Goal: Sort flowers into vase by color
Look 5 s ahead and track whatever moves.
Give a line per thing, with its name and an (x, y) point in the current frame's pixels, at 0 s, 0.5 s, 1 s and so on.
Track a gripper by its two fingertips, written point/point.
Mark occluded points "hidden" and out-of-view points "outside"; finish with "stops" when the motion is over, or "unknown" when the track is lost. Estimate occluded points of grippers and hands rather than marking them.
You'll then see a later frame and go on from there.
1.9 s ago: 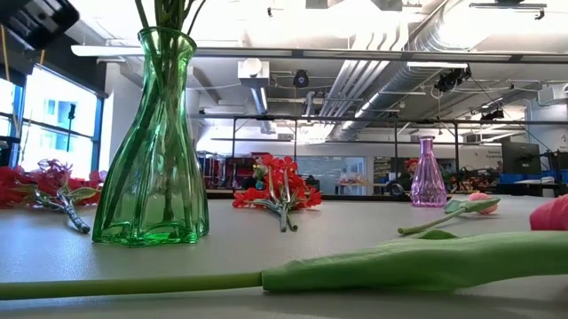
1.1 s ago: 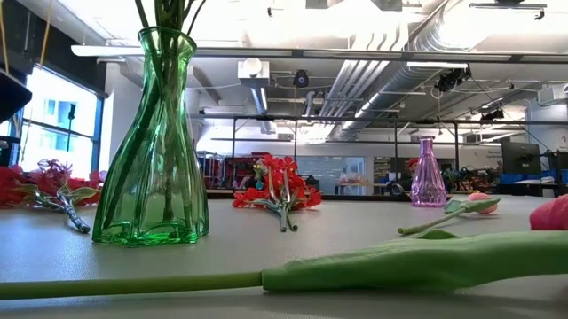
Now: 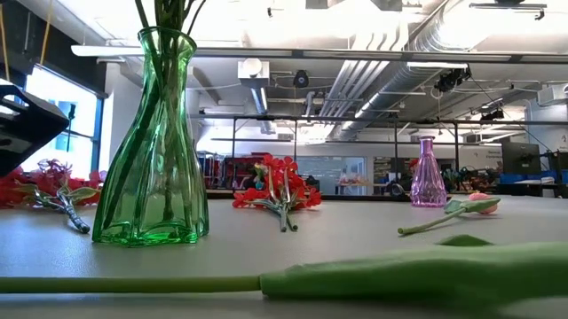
dark pink tulip with long stem and broad leaf: (382, 276) (390, 108) hidden hidden hidden hidden hidden hidden hidden hidden hidden

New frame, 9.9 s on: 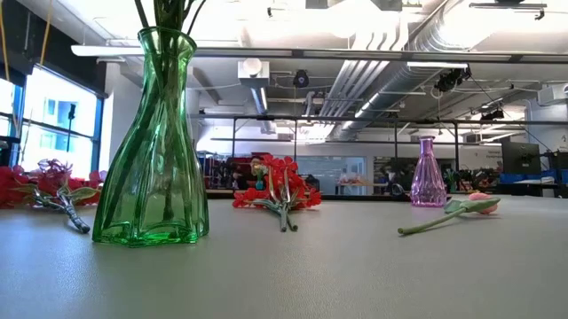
dark pink tulip with long stem and broad leaf: hidden hidden hidden hidden hidden (156, 14) (154, 19) (145, 22) hidden hidden hidden
green glass vase: (156, 152) (156, 152) (156, 152) (156, 152) (156, 152) (156, 152) (164, 152) (199, 152) (206, 153) (209, 153) (210, 153)

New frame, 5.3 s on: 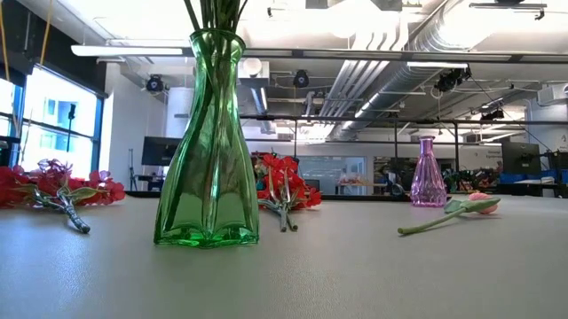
dark pink tulip with long stem and broad leaf: hidden hidden (192, 18) hidden hidden hidden hidden hidden (319, 26) (319, 37) (319, 42)
green glass vase: (210, 153) (210, 153) (242, 154) (291, 155) (321, 155) stops

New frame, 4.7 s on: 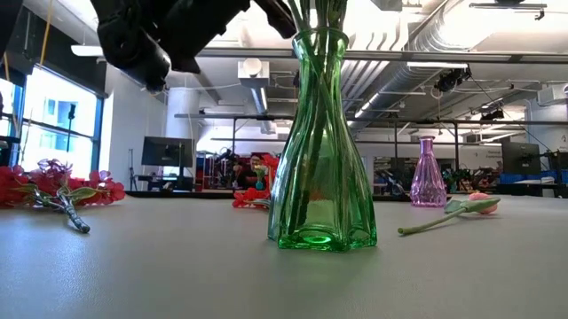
dark pink tulip with long stem and broad leaf: (319, 39) (319, 44) (317, 50) (316, 63) (316, 90) (316, 106) stops
robot's left gripper: outside outside outside outside outside outside outside outside (261, 4)/outside outside outside

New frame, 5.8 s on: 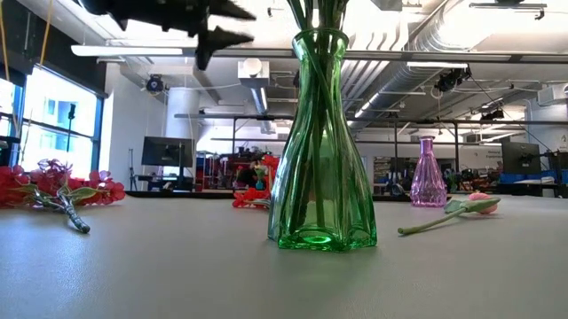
red flower cluster: (279, 190) (279, 190) (279, 190) (279, 190) (281, 190) (283, 190) (290, 191) (304, 155) (311, 101) hidden hidden
robot's left gripper: (253, 37)/(256, 20) (216, 64)/(221, 49) (230, 124)/(243, 113) (255, 183)/(274, 170) (268, 201)/(292, 183) (268, 222)/(292, 212) (276, 217)/(282, 215) (281, 178)/(281, 177) (274, 86)/(275, 85) outside outside
robot's right gripper: outside outside outside outside/(415, 0) outside/(434, 8) outside/(436, 6) outside/(436, 6) outside/(423, 6) outside outside outside

